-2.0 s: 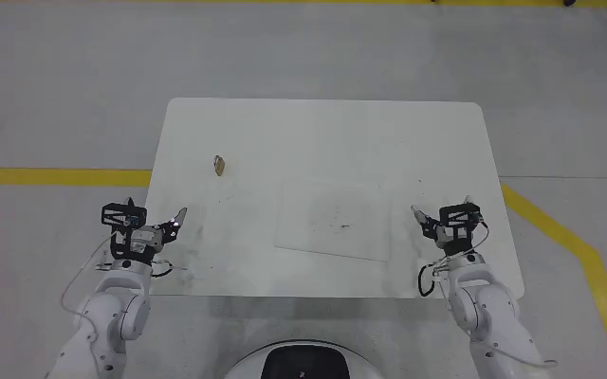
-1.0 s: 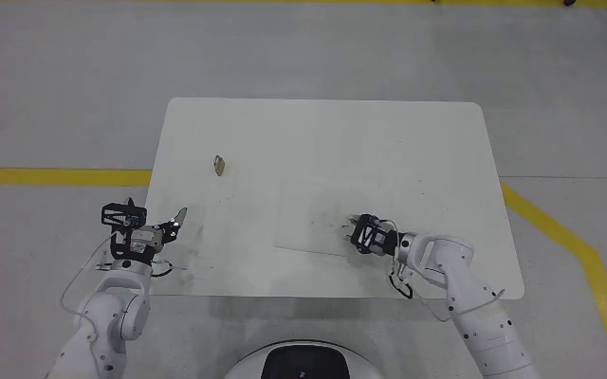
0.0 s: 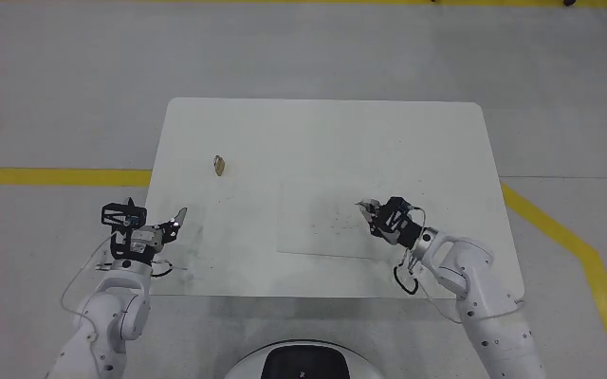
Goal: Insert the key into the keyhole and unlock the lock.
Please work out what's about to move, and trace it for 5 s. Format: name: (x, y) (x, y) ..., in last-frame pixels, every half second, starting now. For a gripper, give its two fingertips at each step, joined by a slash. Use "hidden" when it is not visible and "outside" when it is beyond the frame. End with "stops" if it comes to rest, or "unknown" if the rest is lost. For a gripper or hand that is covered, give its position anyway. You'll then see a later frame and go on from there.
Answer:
small silver key: (362, 204) (365, 196) (360, 190) (342, 189) (320, 190) (307, 196) (302, 197) (301, 197) (297, 198) (289, 201) (291, 205)
robot's left gripper: (127, 200)/(189, 209) (127, 200)/(189, 209) (182, 188)/(235, 208) (213, 187)/(257, 214) (274, 194)/(263, 193) (291, 195)/(282, 198) (300, 194)/(296, 194) (301, 195)/(301, 195) (296, 195)/(296, 195) (289, 198)/(289, 198) (293, 206)/(293, 206)
robot's right gripper: (358, 206)/(358, 205) (364, 194)/(364, 194) (352, 193)/(352, 193) (354, 190)/(355, 190) (319, 193)/(319, 193) (308, 196)/(308, 196) (302, 198)/(302, 197) (301, 198)/(301, 197) (301, 208)/(303, 196) (306, 221)/(311, 190) (304, 224)/(307, 197)

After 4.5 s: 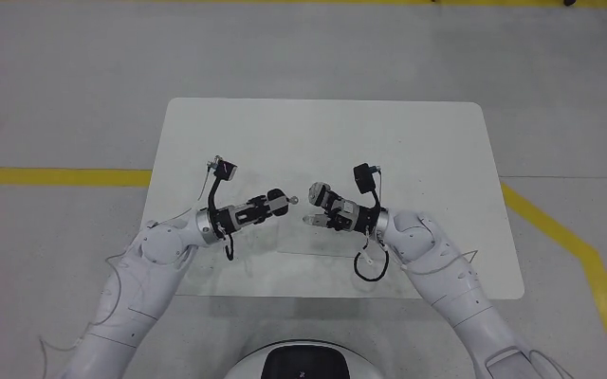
small silver key: (289, 201) (291, 205) (293, 209) (307, 201) (325, 190) (343, 179) stops
robot's left gripper: (289, 198)/(289, 198) (293, 206)/(293, 206) (294, 208)/(294, 208) (294, 206)/(294, 206) (256, 189)/(255, 199) (174, 195)/(206, 201) (186, 173)/(231, 176) (189, 163)/(229, 166) (208, 158)/(230, 161) (221, 158)/(222, 159) (227, 154)/(227, 154)
robot's right gripper: (306, 221)/(311, 190) (304, 224)/(307, 197) (298, 212)/(298, 212) (297, 211)/(297, 210) (321, 193)/(322, 193) (348, 181)/(348, 181) stops

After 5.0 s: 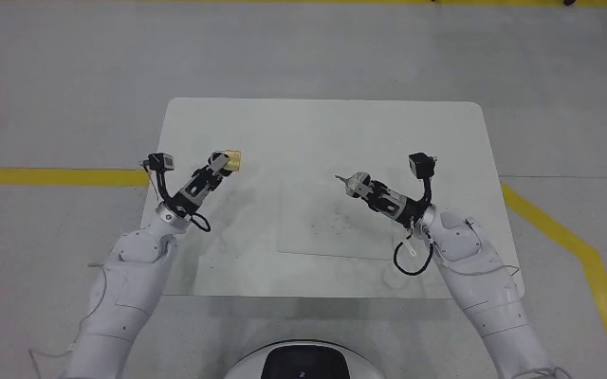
small silver key: (343, 179) (352, 175) (361, 171) (368, 166) (374, 158) (381, 151) (387, 152) (394, 151) (374, 176) (367, 176) (365, 175)
brass padlock: (227, 160) (242, 168) (258, 176) (274, 179) (290, 173) (306, 167) (316, 163) (337, 169) (344, 171) stops
robot's left gripper: (227, 154)/(227, 154) (232, 163)/(232, 163) (242, 176)/(241, 175) (301, 166)/(300, 165) (319, 156)/(318, 155) (319, 156)/(318, 155) (319, 156)/(318, 155) (339, 162)/(339, 162) (348, 165)/(347, 164) stops
robot's right gripper: (348, 181)/(348, 181) (348, 181)/(348, 181) (354, 175)/(354, 174) (389, 168)/(389, 168) (397, 166)/(397, 166) (399, 159)/(399, 159) (393, 153)/(393, 153) (400, 152)/(400, 152) (379, 176)/(379, 177) (371, 176)/(371, 177) (370, 174)/(370, 174)

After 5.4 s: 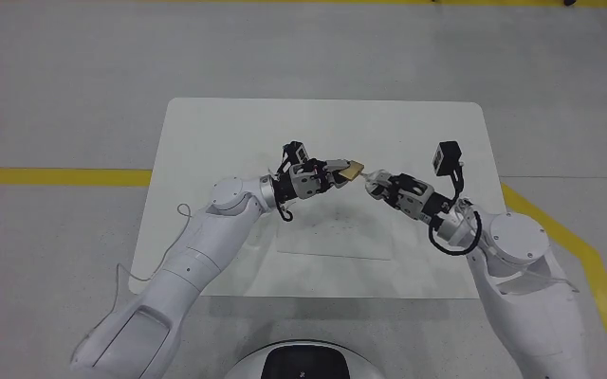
small silver key: (363, 174) (360, 176) (358, 174) (358, 174) (357, 175) (351, 176) (350, 178) (349, 179) (347, 185) (343, 199) (339, 213)
brass padlock: (347, 171) (349, 173) (345, 172) (343, 170) (342, 169) (336, 171) (336, 172) (336, 174) (334, 181) (331, 194) (327, 207)
robot's left gripper: (351, 165)/(350, 164) (352, 169)/(352, 168) (346, 165)/(345, 165) (347, 168)/(346, 167) (344, 163)/(343, 163) (338, 165)/(338, 164) (340, 166)/(339, 166) (340, 169)/(339, 169) (333, 171)/(333, 170) (318, 169)/(318, 168) (320, 183)/(320, 183)
robot's right gripper: (368, 174)/(368, 174) (364, 175)/(364, 176) (385, 154)/(376, 180) (399, 148)/(378, 193) (371, 165)/(365, 177) (361, 168)/(355, 184) (352, 178)/(352, 179) (350, 178)/(350, 179) (352, 175)/(351, 176) (368, 149)/(347, 207) (392, 134)/(362, 197)

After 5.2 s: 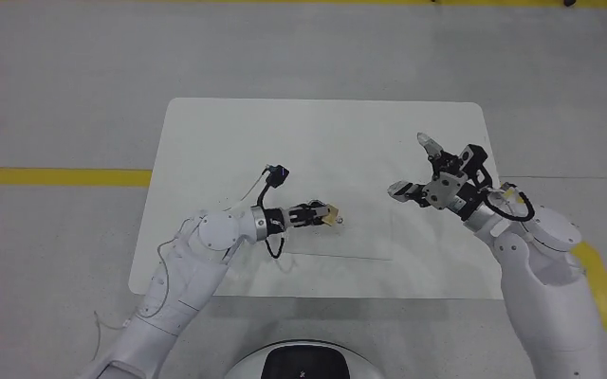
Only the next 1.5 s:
robot's left gripper: (328, 209)/(329, 208) (324, 213)/(346, 210) (268, 195)/(290, 188) (201, 193)/(226, 181)
robot's right gripper: (423, 131)/(390, 187) (432, 132)/(397, 187) (432, 132)/(397, 187) (485, 110)/(447, 153)

